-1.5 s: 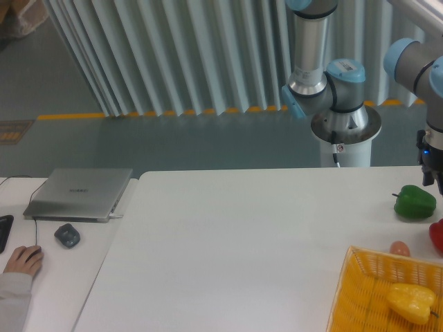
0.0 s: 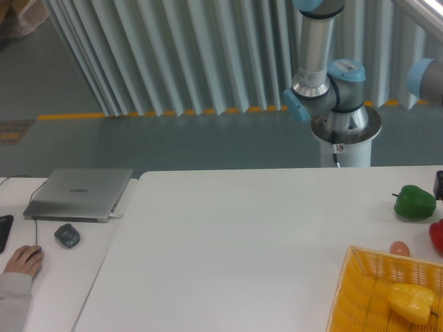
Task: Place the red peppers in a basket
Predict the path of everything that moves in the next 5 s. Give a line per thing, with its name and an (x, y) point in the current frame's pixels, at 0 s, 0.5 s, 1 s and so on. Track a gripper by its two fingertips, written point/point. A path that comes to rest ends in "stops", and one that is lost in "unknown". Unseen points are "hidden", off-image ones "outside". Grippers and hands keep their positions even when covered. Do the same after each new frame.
red bell pepper: (442, 237) (442, 237) (442, 237) (442, 237) (442, 237) (442, 237) (434, 219) (416, 217) (390, 255) (377, 279) (374, 292)
gripper: outside outside outside/(438, 236) outside/(439, 235) outside/(431, 238) outside/(437, 239) outside/(436, 226) (424, 188)/(407, 193) (398, 246)/(380, 252) (380, 277)/(361, 284) (393, 253)/(352, 265)

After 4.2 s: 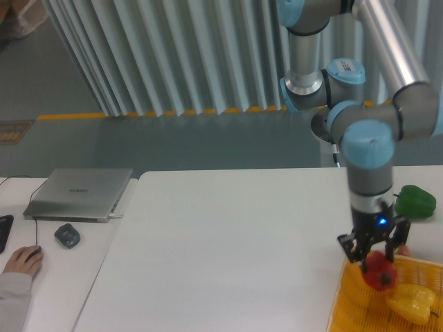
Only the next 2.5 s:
red bell pepper: (379, 270) (376, 283) (374, 292) stops
gripper: (388, 258)/(369, 265) (384, 275)/(357, 285) (398, 234)/(354, 242) (433, 216)/(394, 198) (440, 210)/(414, 183) (441, 213)/(422, 183)

